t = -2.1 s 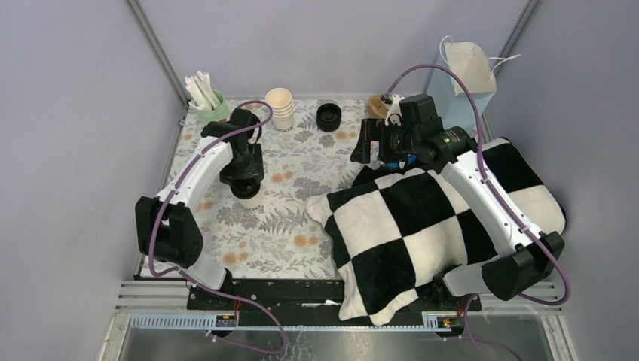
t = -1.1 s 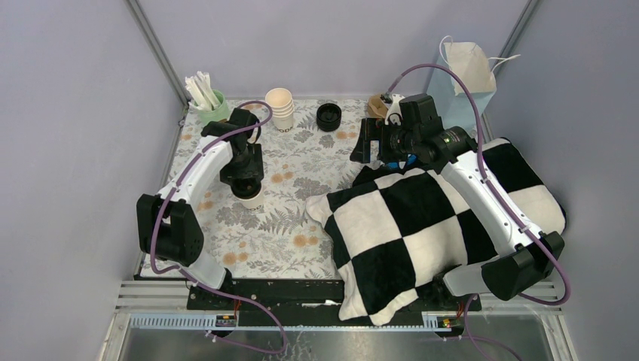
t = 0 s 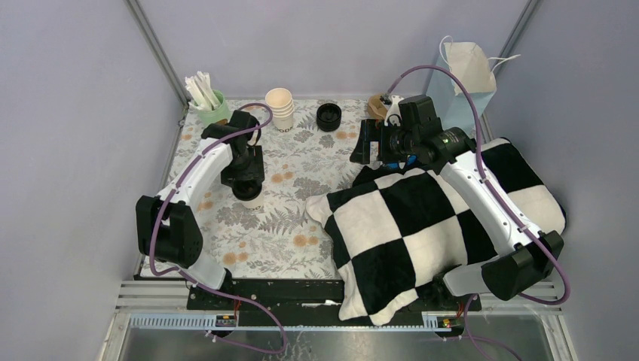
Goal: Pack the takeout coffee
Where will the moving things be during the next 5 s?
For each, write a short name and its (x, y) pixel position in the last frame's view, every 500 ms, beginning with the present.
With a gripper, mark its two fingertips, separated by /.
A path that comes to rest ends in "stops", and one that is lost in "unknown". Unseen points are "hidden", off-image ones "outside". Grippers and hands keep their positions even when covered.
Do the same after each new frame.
black cup lid: (247, 187) (246, 187) (246, 187) (248, 188) (249, 188) (249, 186) (249, 186) (249, 186) (261, 184) (274, 182) (275, 182)
white paper coffee cup: (251, 194) (251, 194) (251, 194) (251, 194) (251, 194) (251, 194) (251, 194) (251, 194) (263, 192) (276, 190) (277, 189)
robot's left gripper: (235, 186)/(257, 184) (235, 186)/(257, 184) (236, 188)/(258, 184) (237, 186)/(261, 184) (235, 185)/(263, 181) (219, 174)/(247, 162) (209, 205)/(224, 182) (224, 215)/(235, 198) (239, 217)/(250, 200) (243, 214)/(259, 195) (238, 192)/(249, 174)
robot's right gripper: (351, 159)/(376, 157) (351, 159)/(376, 157) (351, 159)/(376, 158) (350, 161)/(375, 160) (350, 161)/(374, 160) (341, 162)/(364, 163) (320, 165)/(341, 169) (299, 176)/(319, 183) (289, 174)/(307, 182) (282, 171)/(299, 179) (278, 172)/(293, 179)

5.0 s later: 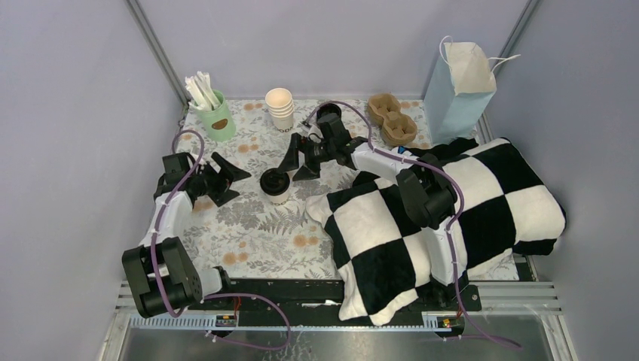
robot's left gripper: (240, 192)/(250, 174) (251, 191)/(259, 179) (254, 192)/(262, 180) (248, 190)/(258, 177) (253, 192)/(261, 179) (254, 191)/(261, 179) (254, 191)/(262, 179) (256, 192)/(263, 181) (261, 187)/(268, 177) (249, 188)/(263, 176) (242, 186)/(265, 172)
robot's right gripper: (278, 172)/(292, 179) (277, 178)/(291, 184) (278, 181)/(292, 187) (278, 181)/(292, 187) (278, 181)/(291, 187) (279, 182)/(290, 190) (280, 183)/(290, 193) (281, 184)/(292, 194) (283, 182)/(294, 192) (280, 174)/(296, 183) (280, 169)/(298, 178)

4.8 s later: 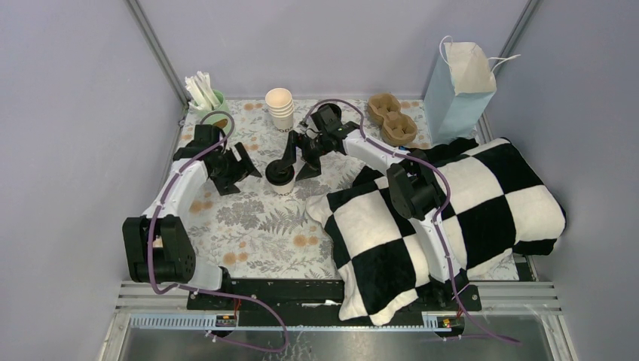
black cup lid: (280, 173) (280, 173) (280, 173) (272, 174) (230, 181) (203, 192) hidden hidden hidden hidden hidden
white paper coffee cup: (282, 182) (282, 182) (282, 182) (274, 183) (233, 189) (209, 198) (198, 202) stops
robot's left gripper: (241, 190)/(261, 176) (264, 166)/(292, 159) (266, 169)/(294, 168) (268, 170)/(289, 169) (199, 188)/(219, 179) (174, 202)/(198, 185) (171, 192)/(196, 172) (236, 167)/(265, 157) (273, 171)/(302, 171) (272, 168)/(301, 170) (267, 170)/(296, 171)
robot's right gripper: (279, 170)/(296, 179) (313, 161)/(335, 167) (340, 186)/(363, 188) (340, 185)/(363, 187) (340, 185)/(362, 187) (340, 183)/(362, 185) (341, 171)/(365, 172) (352, 141)/(375, 141) (408, 93)/(435, 101) (444, 65)/(472, 69) (455, 71)/(455, 71)

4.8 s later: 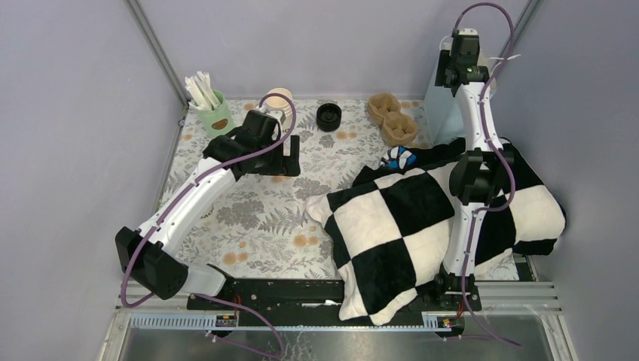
light blue paper bag: (458, 93) (460, 70) (380, 50) (284, 121) (262, 167) (268, 179) (277, 172) (273, 175) (270, 178) stops
robot's left gripper: (270, 170)/(299, 171) (267, 168)/(297, 168) (247, 154)/(278, 145) (214, 159)/(244, 142) (192, 163)/(221, 143) (185, 161)/(216, 141) (182, 162)/(214, 142) (178, 163)/(209, 143) (176, 152)/(207, 132) (198, 139)/(232, 125) (200, 135)/(237, 125)
robot's right gripper: (443, 80)/(459, 81) (465, 47)/(465, 47) (387, 11)/(387, 11) (265, 119)/(265, 119) (249, 164)/(250, 163) (265, 162)/(265, 162) (271, 157)/(271, 157) (257, 177)/(270, 159) (260, 167)/(285, 137) (366, 94)/(396, 90) (394, 118)/(407, 120)

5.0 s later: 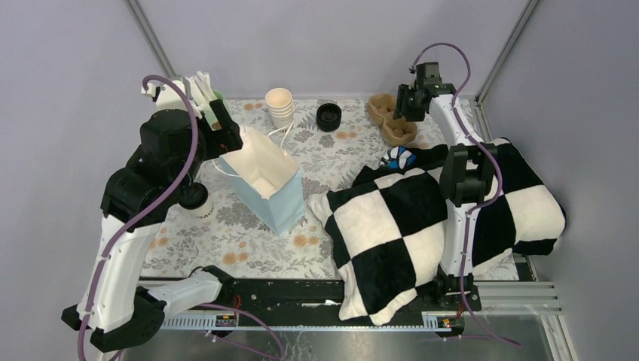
brown cardboard cup carrier: (391, 119) (391, 119) (391, 119) (391, 119) (391, 119) (392, 117) (392, 113) (389, 108) (382, 114) (373, 140) (371, 146)
robot's left gripper: (200, 134)/(237, 125) (210, 130)/(248, 125) (215, 129)/(252, 125) (216, 129)/(253, 125) (216, 129)/(254, 125) (217, 129)/(254, 126) (217, 129)/(254, 126) (219, 129)/(256, 125) (286, 108)/(314, 103) (324, 124)/(342, 115) (335, 126)/(343, 123)
robot's right gripper: (393, 118)/(405, 120) (375, 110)/(384, 108) (370, 111)/(381, 109) (371, 108)/(377, 108) (372, 108)/(376, 108) (373, 106)/(375, 106) (380, 95)/(382, 95) (371, 82)/(373, 82) (348, 107)/(350, 106) (343, 135)/(345, 133) (343, 142)/(345, 141)

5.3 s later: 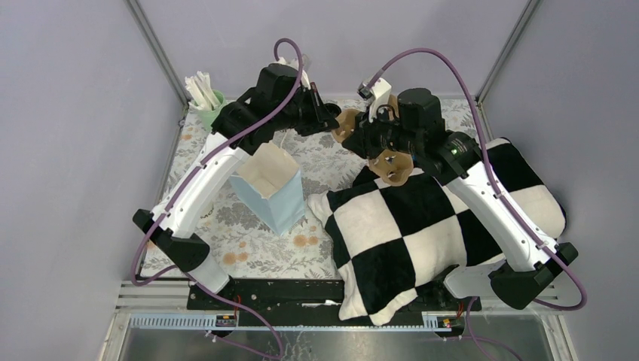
light blue paper bag: (266, 180) (266, 180) (266, 180) (266, 180) (266, 180) (266, 180) (266, 180) (266, 180) (266, 180) (266, 180) (267, 161)
brown cardboard cup carrier: (372, 147) (353, 117) (346, 112) (341, 112) (341, 112) (343, 110) (345, 104) (349, 101) (347, 108) stops
robot's left gripper: (336, 123)/(336, 123) (315, 103)/(315, 103) (301, 98)/(301, 98) (297, 100)/(297, 100) (296, 100)/(296, 100) (299, 100)/(299, 100) (273, 107)/(299, 99) (232, 141)/(265, 125) (220, 184)/(246, 162) (243, 180)/(247, 176) (245, 156)/(245, 156)
robot's right gripper: (342, 144)/(346, 140) (359, 134)/(389, 127) (386, 121)/(394, 132) (381, 126)/(381, 134) (382, 124)/(381, 126) (380, 128)/(380, 128) (383, 115)/(383, 115) (388, 111)/(388, 111) (383, 116)/(383, 116) stops

